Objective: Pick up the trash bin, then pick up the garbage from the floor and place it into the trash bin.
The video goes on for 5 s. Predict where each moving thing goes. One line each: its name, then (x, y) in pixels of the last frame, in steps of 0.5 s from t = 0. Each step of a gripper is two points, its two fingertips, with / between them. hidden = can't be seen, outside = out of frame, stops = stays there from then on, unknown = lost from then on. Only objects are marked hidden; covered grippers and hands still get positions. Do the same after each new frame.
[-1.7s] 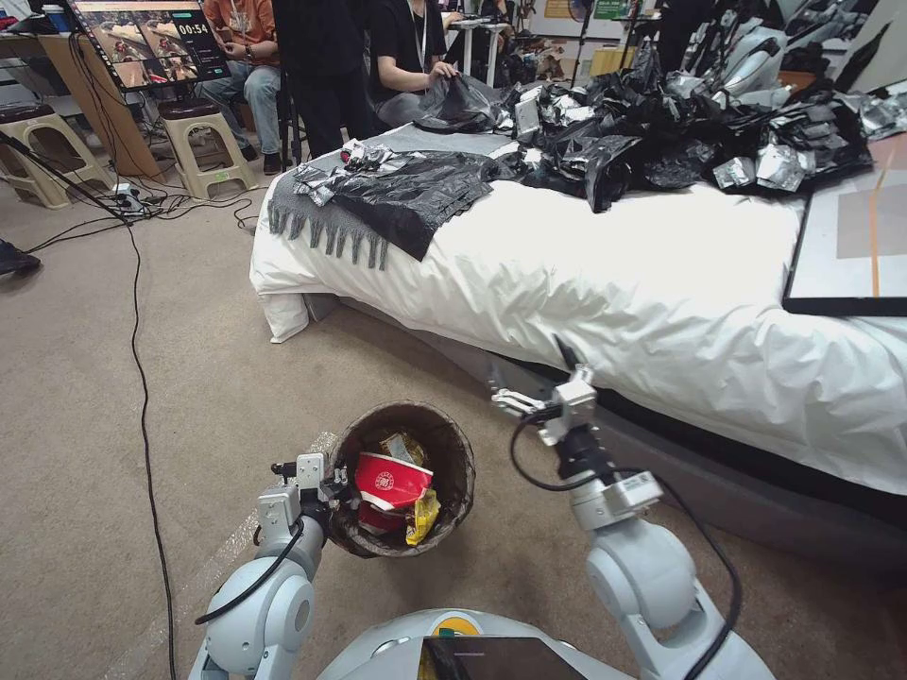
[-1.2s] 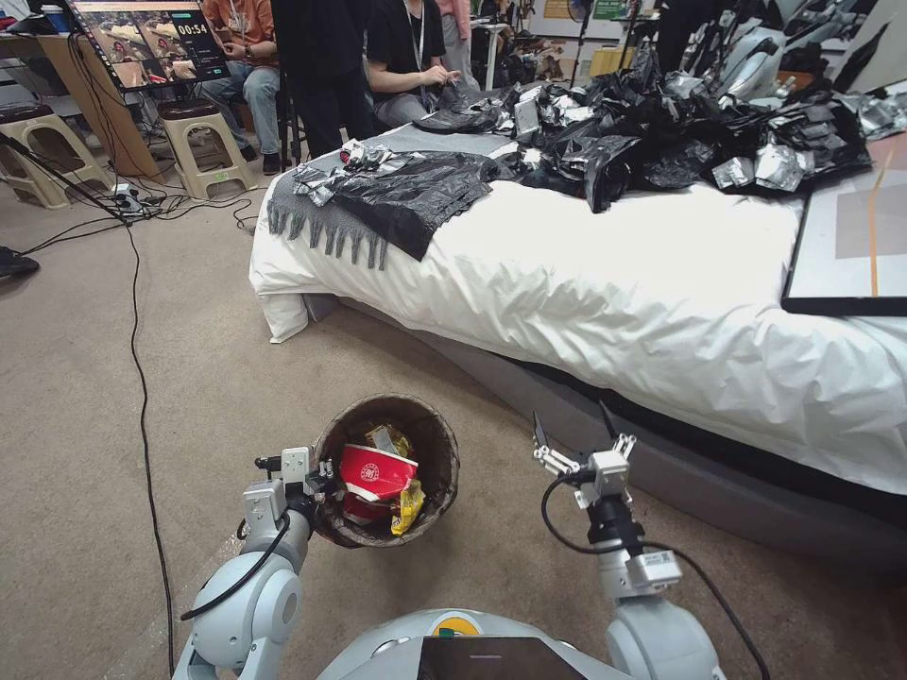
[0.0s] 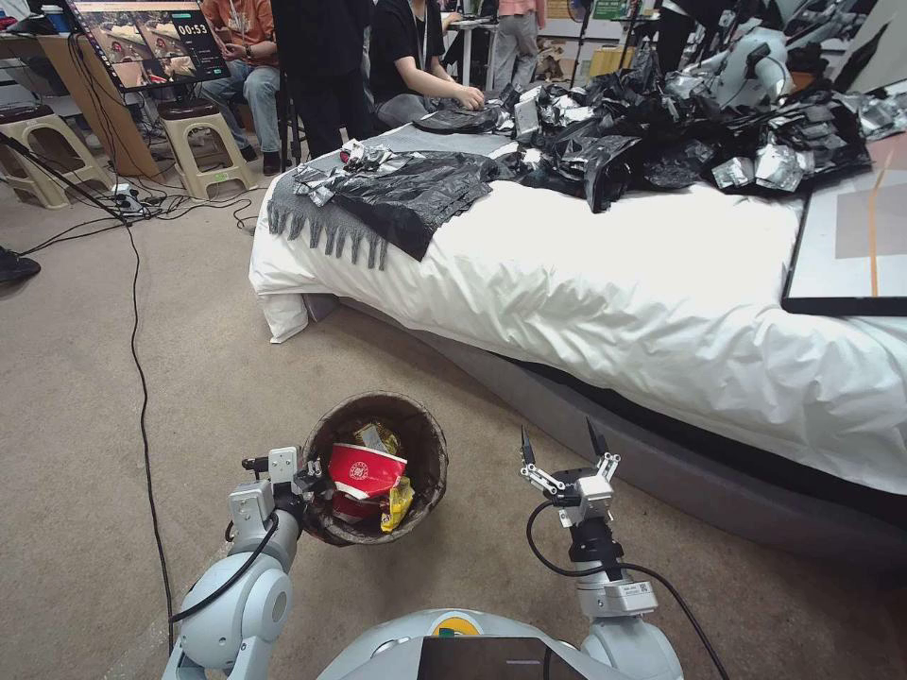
plastic bottle with green label: hidden hidden hidden (512, 441) (515, 442) (516, 448) (524, 494) (536, 543) stops
robot's right gripper: (585, 421)/(524, 429) (585, 418)/(524, 428) (585, 416)/(524, 426) (585, 416)/(524, 426) (586, 412)/(525, 422) (583, 410)/(522, 421) (584, 410)/(523, 421) (582, 410)/(521, 422) (565, 417)/(504, 436) (568, 455)/(513, 465) (553, 482)/(505, 483)

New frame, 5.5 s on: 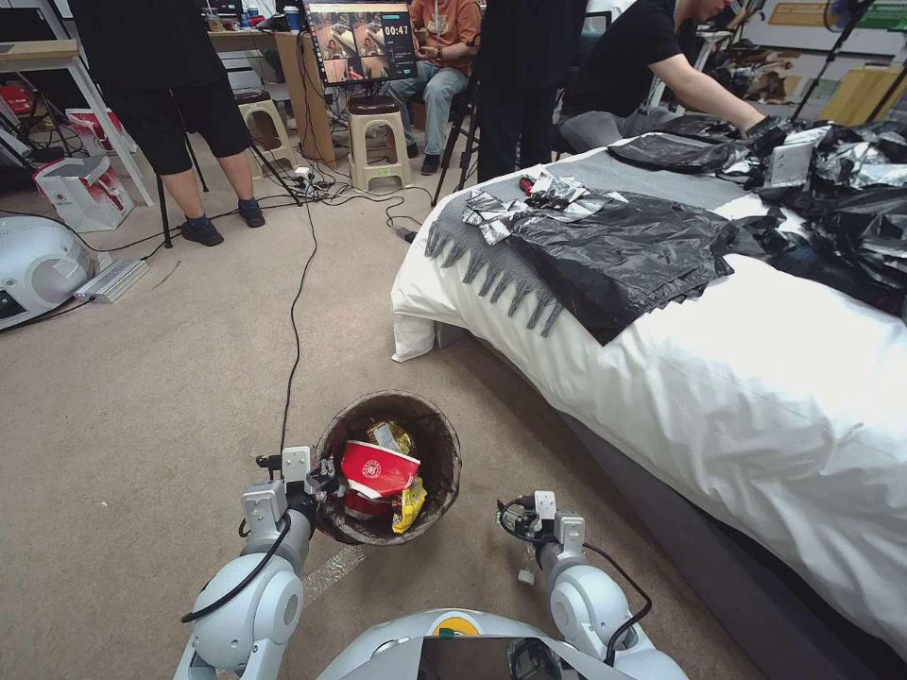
plastic bottle with green label: (533, 541) (532, 533) (531, 525) (530, 517) (532, 509) (526, 492) (483, 435) (441, 378) (420, 402) (402, 433) (393, 481)
robot's right gripper: (542, 506)/(497, 504) (545, 514)/(501, 512) (552, 511)/(508, 509) (545, 508)/(517, 507) (536, 504)/(527, 504) (536, 481)/(526, 481) (523, 403)/(512, 405) (450, 368)/(437, 376) (409, 406)/(396, 416) (419, 403)/(383, 432) (433, 396)/(377, 441)

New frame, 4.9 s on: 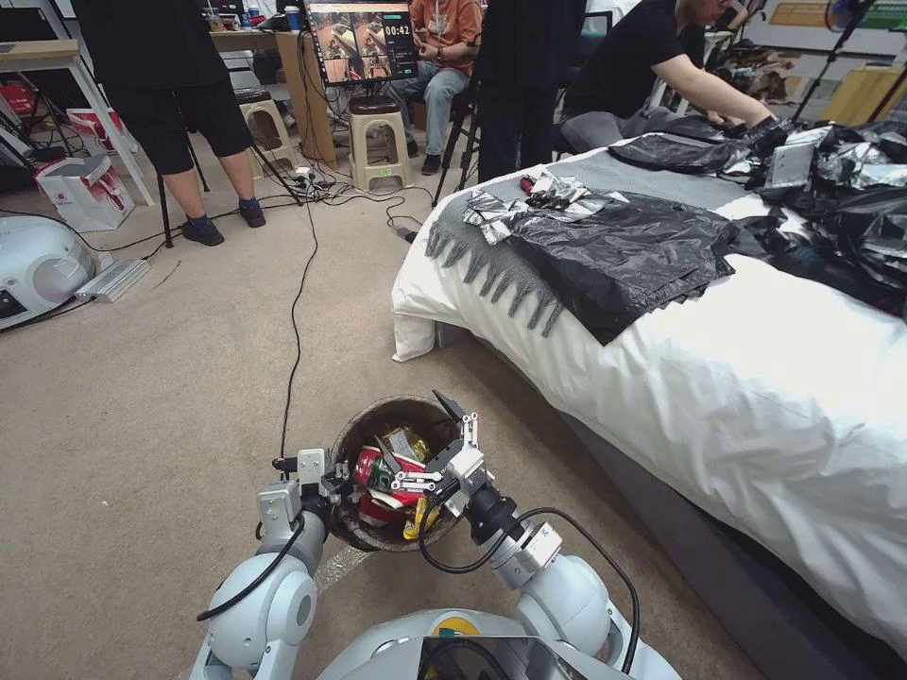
robot's right gripper: (432, 397)/(377, 442) (439, 387)/(383, 431) (526, 344)/(462, 364) (553, 403)/(495, 411) (546, 400)/(489, 410) (544, 399)/(488, 410) stops

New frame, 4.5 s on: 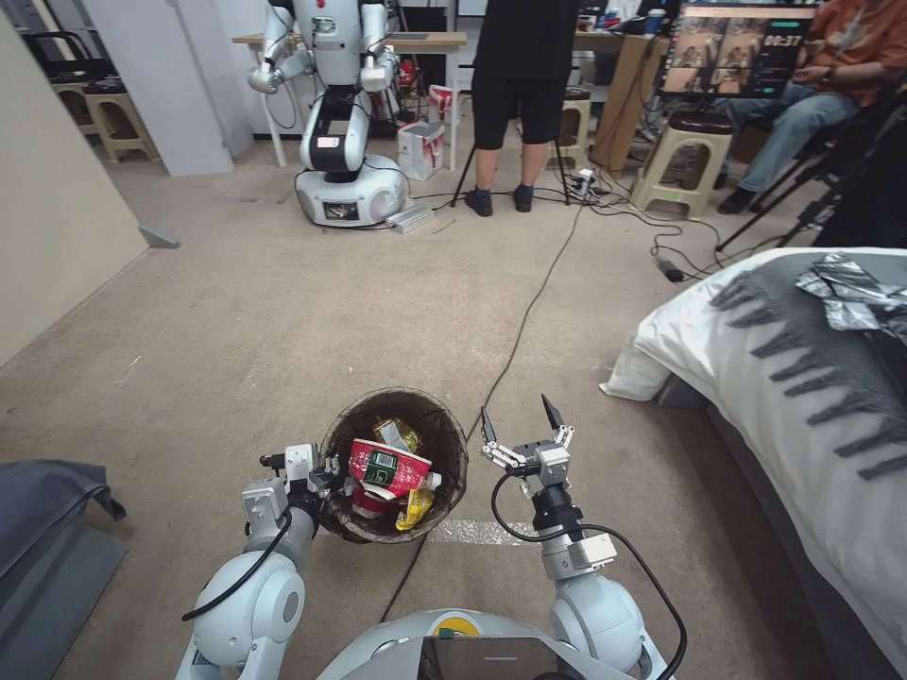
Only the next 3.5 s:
trash bin with dark liner: (394, 465) (390, 468) (385, 470) (376, 470) (368, 469) stops
plastic bottle with green label: (391, 470) (390, 473) (385, 474) (375, 474) (364, 473) stops
robot's left gripper: (338, 442)/(340, 442) (339, 440)/(340, 440) (341, 447)/(342, 446) (323, 465)/(325, 465) (301, 476)/(315, 468) (296, 474)/(336, 454) (292, 462)/(342, 444) (291, 454)/(341, 439)

